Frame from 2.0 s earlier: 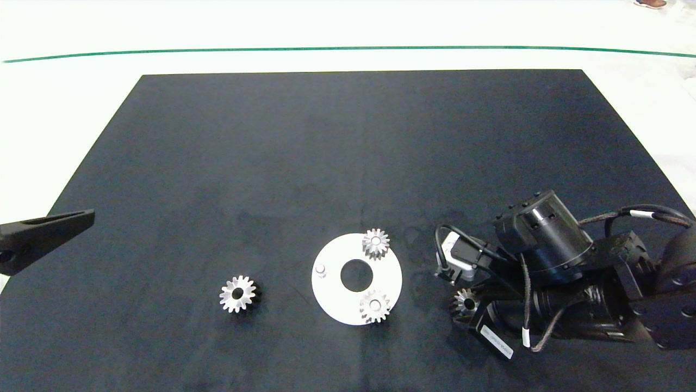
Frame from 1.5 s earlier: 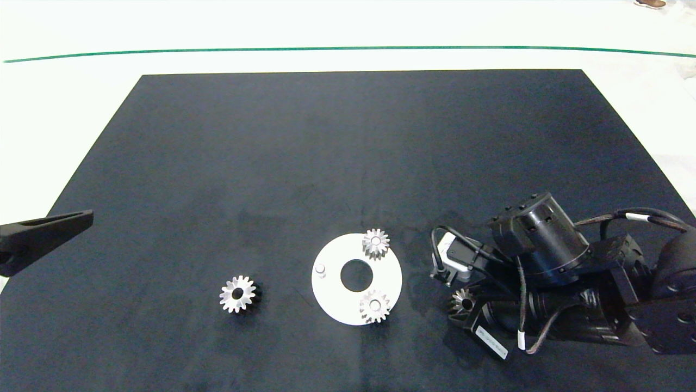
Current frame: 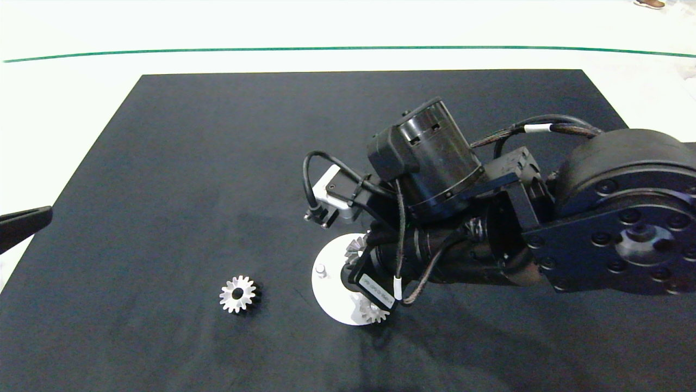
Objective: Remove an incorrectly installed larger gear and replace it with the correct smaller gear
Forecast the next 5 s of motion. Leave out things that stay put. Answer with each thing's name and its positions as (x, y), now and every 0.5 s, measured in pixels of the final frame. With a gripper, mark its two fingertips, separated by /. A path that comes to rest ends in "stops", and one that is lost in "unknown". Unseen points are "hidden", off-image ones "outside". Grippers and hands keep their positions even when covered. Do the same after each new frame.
small silver gear: (361, 253) (340, 252) hidden hidden hidden hidden hidden hidden hidden hidden hidden
robot's right gripper: (355, 254)/(364, 240) (334, 251)/(343, 237) (325, 265)/(333, 251) (322, 278)/(330, 264) (323, 279)/(331, 265) (320, 278)/(329, 265) (324, 274)/(333, 262) (326, 273)/(335, 260) (320, 268)/(329, 256) (315, 264)/(324, 252) (312, 263)/(321, 251)

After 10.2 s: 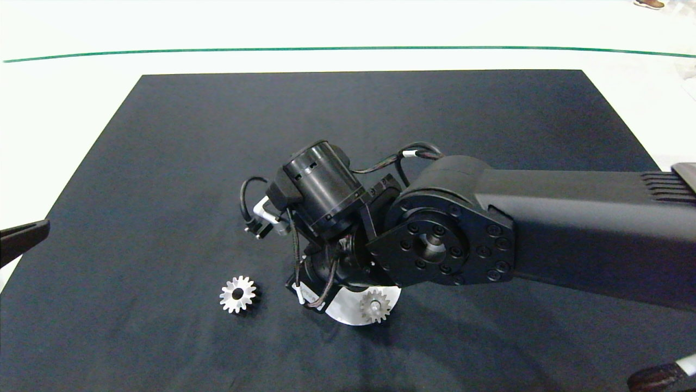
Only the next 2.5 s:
robot's left gripper: outside/(41, 225) outside/(42, 226) outside/(42, 227) outside/(42, 227) outside/(41, 213) outside/(27, 200)
robot's right gripper: (313, 265)/(323, 253) (317, 266)/(326, 254) (316, 267)/(328, 252) (300, 286)/(341, 234) (313, 250)/(360, 201) (407, 194)/(468, 164)

